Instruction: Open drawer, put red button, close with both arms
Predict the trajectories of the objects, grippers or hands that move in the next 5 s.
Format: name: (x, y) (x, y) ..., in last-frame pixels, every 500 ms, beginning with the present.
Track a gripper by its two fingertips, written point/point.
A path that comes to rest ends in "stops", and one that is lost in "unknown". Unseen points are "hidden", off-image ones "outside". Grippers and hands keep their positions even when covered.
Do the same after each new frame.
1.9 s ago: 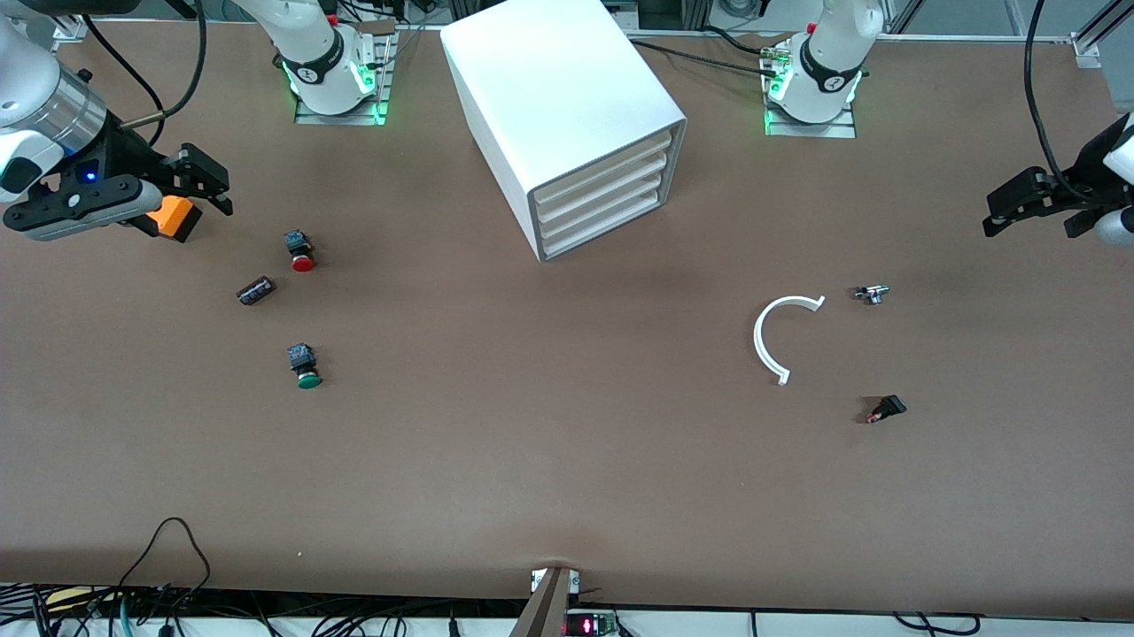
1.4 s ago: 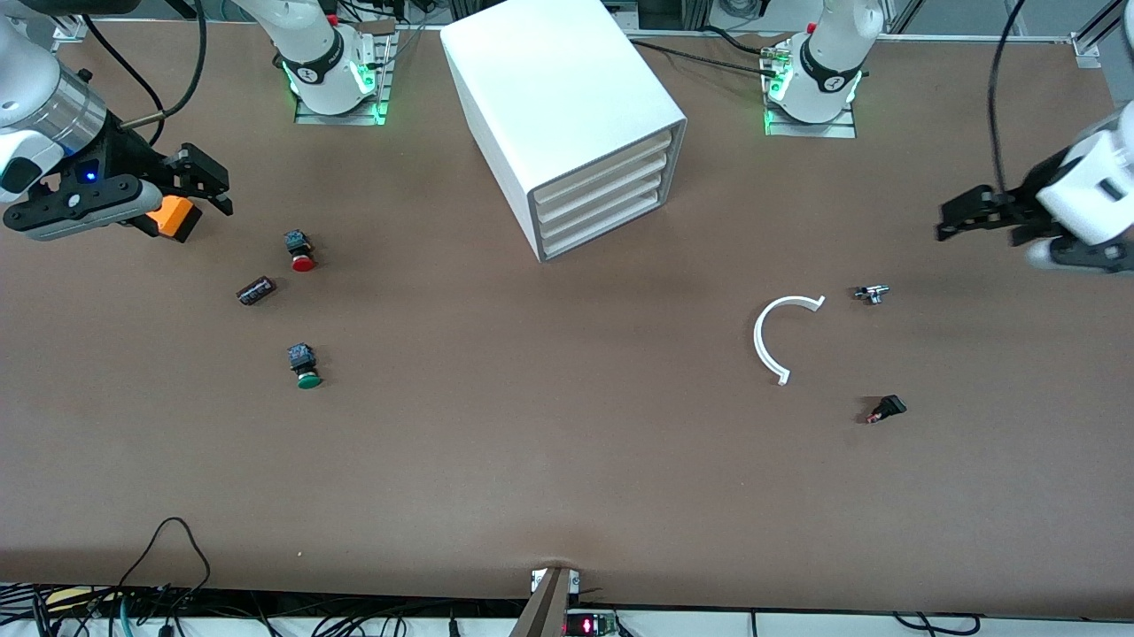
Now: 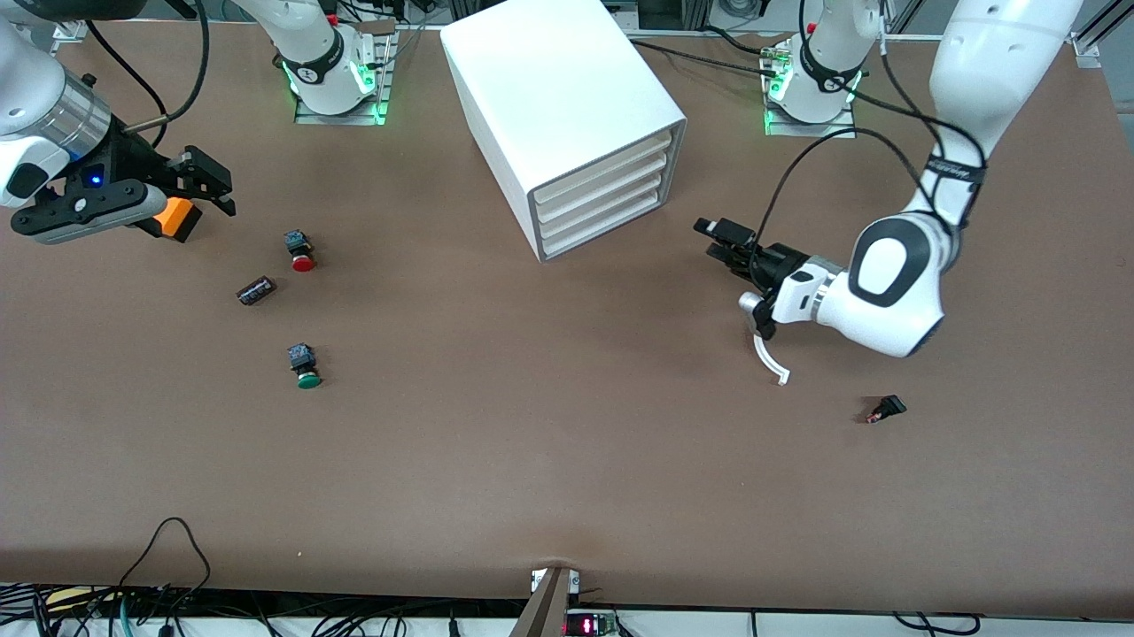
white drawer: (578, 136) (578, 136) (578, 136) (578, 137) (582, 147) (593, 169) (605, 192) (613, 206) (619, 215) stops
robot's left gripper: (696, 224)/(708, 247) (639, 200)/(640, 219) (596, 180)/(595, 195) (588, 183)/(588, 184) (594, 193)/(594, 195) (608, 219)/(609, 221) (614, 238)/(615, 240) (633, 263)/(633, 265) (636, 269)/(642, 271) (656, 265)/(673, 258) (746, 279)/(771, 282)
robot's right gripper: (162, 231)/(229, 212) (162, 231)/(230, 212) (166, 234)/(232, 215) (179, 245)/(243, 226) (194, 260)/(255, 241) (188, 268)/(248, 246) (197, 289)/(254, 268) (224, 292)/(275, 275) (246, 276)/(291, 259) (269, 259)/(311, 243) (280, 255)/(319, 239)

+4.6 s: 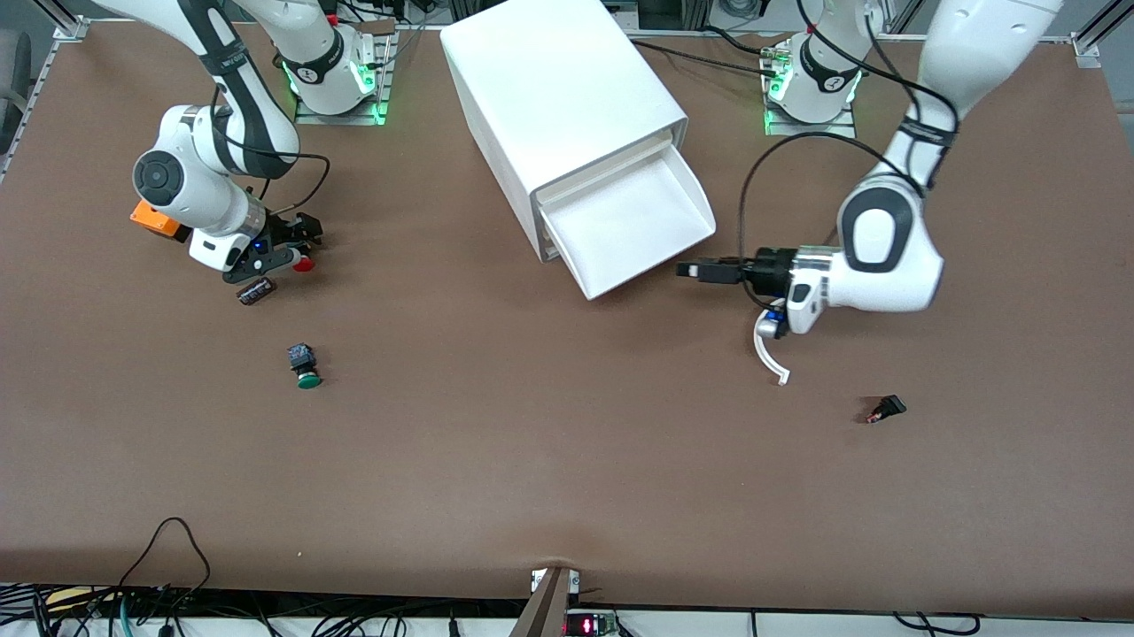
red push button: (299, 251) (299, 251) (297, 258) (312, 261) (399, 250) (486, 238) (582, 236) (613, 239) stops
robot's left gripper: (675, 269)/(694, 265) (779, 282)/(811, 290) (885, 298)/(941, 313) (890, 291)/(949, 307) (894, 291)/(952, 306) (894, 291)/(951, 307) (893, 291)/(951, 307) (893, 291)/(951, 307) (892, 291)/(950, 307) (889, 292)/(946, 306) (815, 318)/(866, 304)
robot's right gripper: (273, 256)/(315, 241) (283, 253)/(320, 238) (288, 249)/(305, 242) (289, 269)/(307, 262) (335, 266)/(358, 261) (468, 242)/(492, 241) (587, 232)/(611, 235) (610, 220)/(631, 226) (604, 223)/(626, 231) (565, 245)/(614, 265) (442, 290)/(502, 304)

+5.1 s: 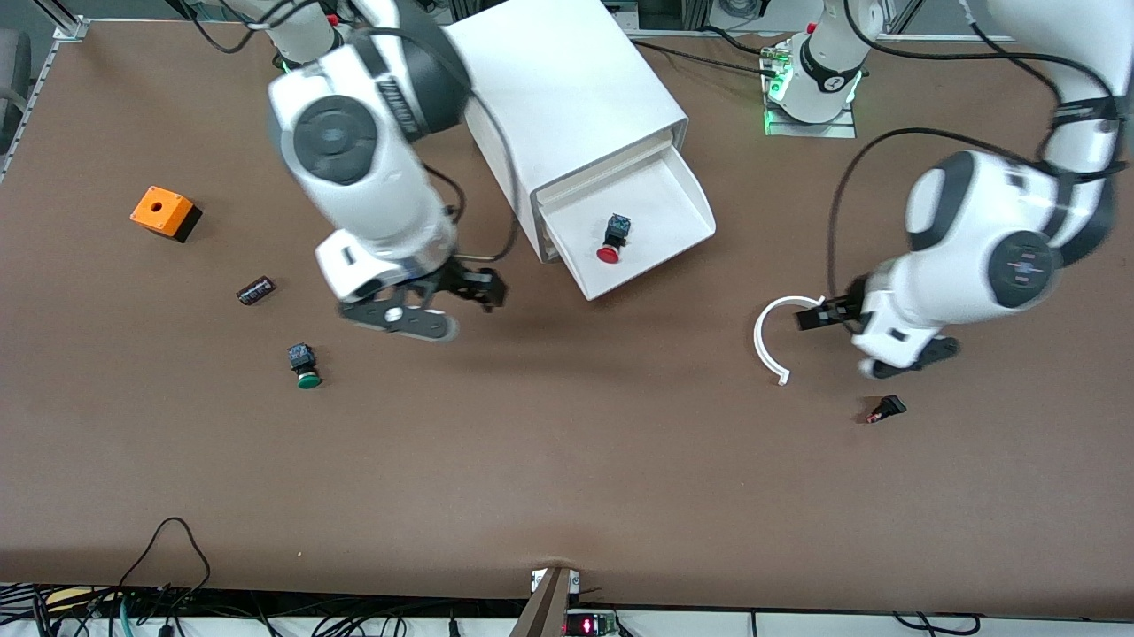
red push button: (613, 239) (613, 239) (612, 238) (590, 205) hidden hidden hidden hidden hidden hidden hidden
white drawer: (620, 212) (620, 212) (619, 211) (596, 175) (578, 136) stops
robot's left gripper: (801, 319)/(851, 303) (700, 309)/(743, 288) (646, 278)/(687, 255) (614, 248)/(655, 227) (590, 228)/(632, 211) (583, 224)/(625, 207) (628, 284)/(673, 269) (710, 321)/(760, 310) (820, 315)/(875, 309) (914, 287)/(976, 285) (967, 249)/(1035, 249)
robot's right gripper: (426, 292)/(487, 305) (256, 289)/(322, 285) (127, 224)/(194, 207) (117, 224)/(187, 207) (107, 231)/(179, 214) (100, 232)/(173, 215) (121, 250)/(190, 234) stops

